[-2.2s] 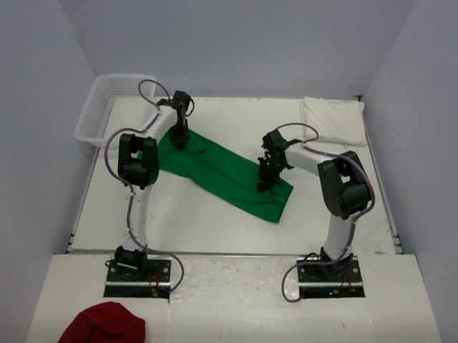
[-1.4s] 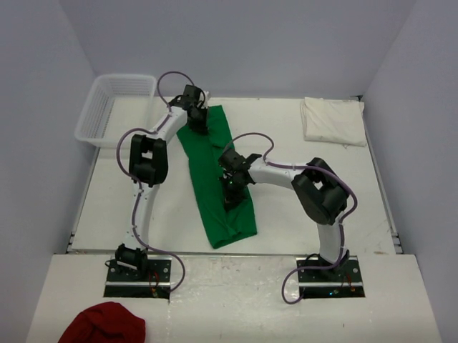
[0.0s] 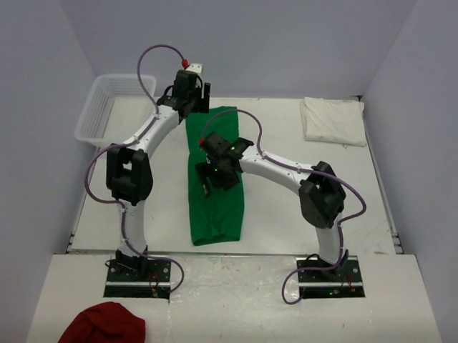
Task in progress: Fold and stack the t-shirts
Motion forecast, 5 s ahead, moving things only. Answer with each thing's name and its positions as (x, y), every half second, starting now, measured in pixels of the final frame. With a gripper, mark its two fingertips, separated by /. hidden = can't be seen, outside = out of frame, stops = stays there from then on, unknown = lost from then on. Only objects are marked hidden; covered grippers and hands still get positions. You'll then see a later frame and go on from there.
robot's left gripper: (187, 104)/(206, 106) (190, 185)/(198, 185) (189, 220)/(200, 219) (192, 231)/(202, 230) (191, 236)/(201, 236) (191, 239)/(201, 239) (185, 246)/(194, 246) stops
robot's right gripper: (206, 196)/(224, 190) (254, 224)/(258, 223) (243, 233)/(253, 230) (237, 232)/(246, 230) (235, 231)/(244, 229) (234, 231)/(244, 229) (234, 233)/(243, 231) (234, 235)/(243, 233) (234, 235)/(243, 234) (238, 234)/(242, 234) (247, 239)/(247, 239)

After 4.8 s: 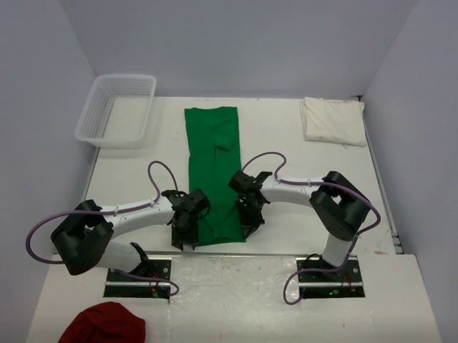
green t-shirt: (215, 176) (218, 178) (219, 180) (219, 180) (219, 180) (219, 179) (218, 175) (218, 168) (219, 162) stops
robot's left gripper: (184, 249)/(193, 248) (183, 251)/(194, 250) (189, 238)/(202, 234) (210, 226)/(210, 226) (213, 224)/(213, 224) (214, 225)/(214, 225) (215, 217)/(215, 217) (211, 199)/(211, 199) (208, 201)/(208, 201) (202, 201)/(202, 200) (192, 227)/(201, 224)
robot's right gripper: (244, 237)/(244, 237) (249, 241)/(249, 241) (245, 238)/(264, 236) (239, 218)/(239, 218) (236, 223)/(236, 223) (239, 231)/(239, 231) (235, 221)/(235, 221) (238, 209)/(238, 209) (240, 212)/(242, 212) (234, 205)/(252, 202) (239, 222)/(257, 222)

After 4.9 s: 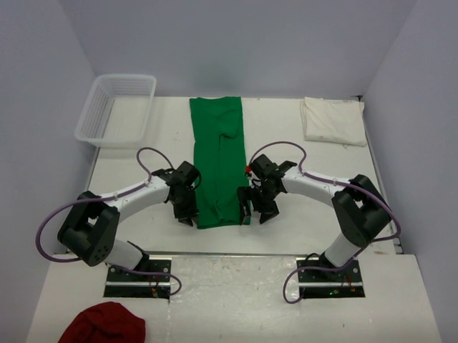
robot's left gripper: (194, 224)/(197, 223) (191, 230)/(204, 226) (194, 224)/(203, 220) (195, 226)/(205, 223) (203, 223)/(203, 223) (199, 225)/(199, 225) (198, 225)/(198, 225) (198, 225)/(198, 225) (198, 225)/(198, 225) (197, 222)/(197, 222) (194, 226)/(194, 226)
robot's right gripper: (241, 223)/(259, 222) (240, 222)/(258, 223) (240, 222)/(258, 223) (240, 219)/(258, 220) (241, 220)/(259, 223) (242, 223)/(255, 226) (238, 221)/(249, 224) (238, 220)/(246, 223) (243, 221)/(243, 221) (251, 220)/(251, 220) (252, 221)/(252, 221)

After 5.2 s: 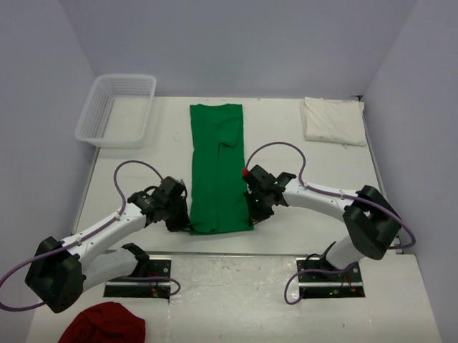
green t-shirt: (219, 169) (220, 171) (220, 164) (220, 157) (221, 151) (221, 151) (221, 151) (221, 151) (221, 151) (220, 154) (220, 168)
robot's left gripper: (192, 229)/(192, 229) (192, 227)/(192, 227) (194, 209)/(194, 209) (196, 171)/(196, 171) (201, 162)/(201, 162) (200, 160)/(201, 160) (180, 152)/(199, 151) (207, 166)/(207, 166) (209, 181)/(209, 181) (205, 187)/(205, 187) (199, 202)/(199, 202)
robot's right gripper: (251, 224)/(251, 224) (253, 229)/(253, 229) (251, 211)/(251, 211) (250, 168)/(250, 168) (245, 159)/(245, 159) (245, 157)/(246, 157) (238, 154)/(259, 151) (251, 153)/(251, 153) (236, 170)/(236, 170) (236, 180)/(236, 180) (234, 198)/(234, 198)

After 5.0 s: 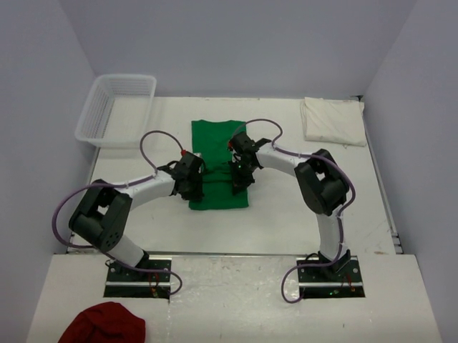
green t-shirt: (219, 165) (224, 186) (226, 192) (226, 192) (226, 192) (227, 191) stops
robot's left gripper: (200, 199)/(200, 199) (198, 225)/(198, 225) (194, 224)/(194, 224) (197, 214)/(197, 214) (202, 216)/(202, 216) (207, 220)/(207, 220) (208, 220)/(208, 220) (208, 219)/(208, 219) (205, 207)/(205, 207) (212, 199)/(212, 199) (217, 202)/(217, 202)
robot's right gripper: (234, 194)/(234, 194) (237, 222)/(237, 222) (242, 216)/(242, 216) (244, 213)/(244, 213) (244, 219)/(244, 219) (235, 208)/(235, 208) (232, 193)/(232, 193) (232, 156)/(232, 156) (258, 191)/(258, 191) (251, 211)/(251, 211) (248, 220)/(248, 220)

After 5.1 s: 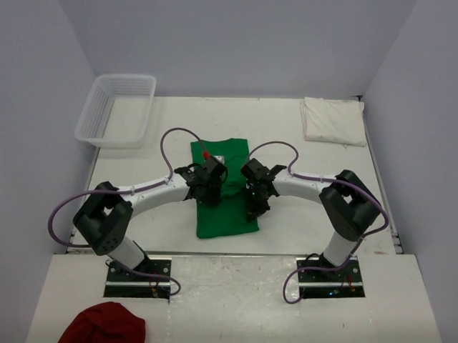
robot's left gripper: (218, 202)/(218, 202) (218, 189)/(218, 189) (204, 162)/(204, 162) (200, 162)/(200, 162) (205, 179)/(205, 179) (206, 181)/(206, 181) (202, 189)/(202, 189) (201, 191)/(201, 191) (192, 189)/(195, 189) (182, 184)/(197, 184) (182, 208)/(190, 207)
robot's right gripper: (248, 220)/(248, 220) (246, 220)/(246, 220) (244, 220)/(244, 220) (230, 187)/(230, 187) (244, 184)/(244, 184) (247, 187)/(247, 187) (247, 190)/(247, 190) (246, 191)/(246, 191) (246, 188)/(250, 188) (244, 185)/(267, 183) (261, 215)/(263, 215)

